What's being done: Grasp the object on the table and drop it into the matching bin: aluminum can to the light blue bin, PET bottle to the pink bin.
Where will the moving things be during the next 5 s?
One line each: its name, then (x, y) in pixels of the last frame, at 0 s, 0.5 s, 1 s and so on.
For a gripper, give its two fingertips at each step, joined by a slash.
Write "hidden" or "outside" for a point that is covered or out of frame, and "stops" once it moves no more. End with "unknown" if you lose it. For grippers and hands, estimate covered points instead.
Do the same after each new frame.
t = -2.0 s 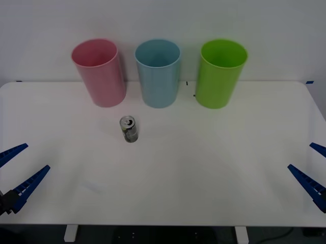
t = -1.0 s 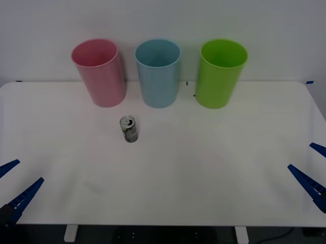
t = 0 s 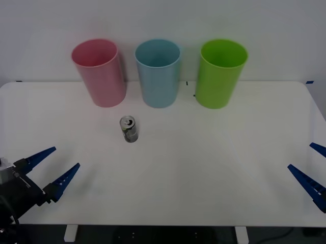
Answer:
aluminum can: (129, 129) (129, 129) (129, 129) (129, 129) (129, 129) (129, 129) (129, 129) (129, 129) (129, 128) (126, 121) (120, 104)
robot's left gripper: (77, 165)/(55, 150) (95, 154)/(74, 141) (111, 147)/(90, 134) (126, 143)/(104, 131) (135, 138)/(114, 126) (140, 133)/(120, 121) (145, 133)/(125, 121) (140, 130)/(130, 124) (136, 127)/(135, 126) (134, 120)/(132, 120) (129, 101)/(127, 100)

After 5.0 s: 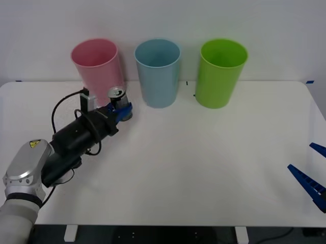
aluminum can: (120, 104) (112, 83) (114, 58) (122, 33) (137, 22) (151, 16) (152, 16) hidden hidden hidden hidden
robot's left gripper: (129, 101)/(127, 100) (122, 81)/(120, 80) (115, 47)/(113, 47) (131, 30)/(129, 29) (145, 20)/(142, 20) (159, 16)/(157, 15) (159, 15)/(157, 15) (169, 16)/(147, 14) (169, 16)/(142, 15) (159, 23)/(133, 21) (144, 36)/(119, 33)

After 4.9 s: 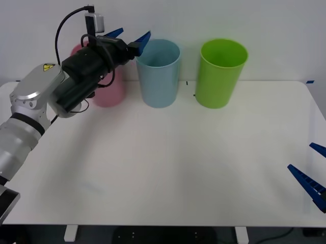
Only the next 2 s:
robot's left gripper: (150, 33)/(125, 29) (127, 48)/(103, 44) (95, 73)/(72, 66) (65, 102)/(43, 90) (33, 129)/(11, 112)

